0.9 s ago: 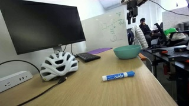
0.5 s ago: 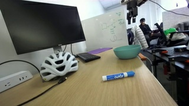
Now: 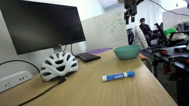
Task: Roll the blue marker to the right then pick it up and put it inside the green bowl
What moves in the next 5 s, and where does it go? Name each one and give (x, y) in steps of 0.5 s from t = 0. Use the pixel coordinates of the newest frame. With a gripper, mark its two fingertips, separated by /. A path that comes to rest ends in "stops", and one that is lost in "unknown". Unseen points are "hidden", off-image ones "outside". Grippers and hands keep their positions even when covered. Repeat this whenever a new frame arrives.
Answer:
blue marker: (118, 76) (118, 76) (119, 76) (119, 77) (119, 77) (117, 73) (114, 69) (112, 66) (110, 62) (109, 60) (108, 58)
gripper: (127, 24)/(132, 22) (131, 29)/(139, 27) (142, 46)/(155, 48) (126, 64)/(135, 71) (115, 78)/(120, 85) (102, 67)/(102, 67) (107, 63)/(109, 65) (109, 62)/(112, 68) (109, 59)/(109, 65) (108, 58)/(108, 62) (107, 52)/(106, 56)

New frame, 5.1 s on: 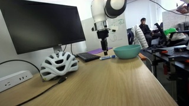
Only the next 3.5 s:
blue marker: (107, 57) (107, 57) (107, 56) (108, 52) (108, 48) (109, 44) hidden hidden
gripper: (107, 52)/(106, 55) (108, 52)/(108, 55) (109, 56)/(109, 58) (108, 57)/(108, 57) (106, 53)/(106, 54) (112, 44)/(112, 44) (126, 39)/(126, 39) (124, 37)/(125, 37)

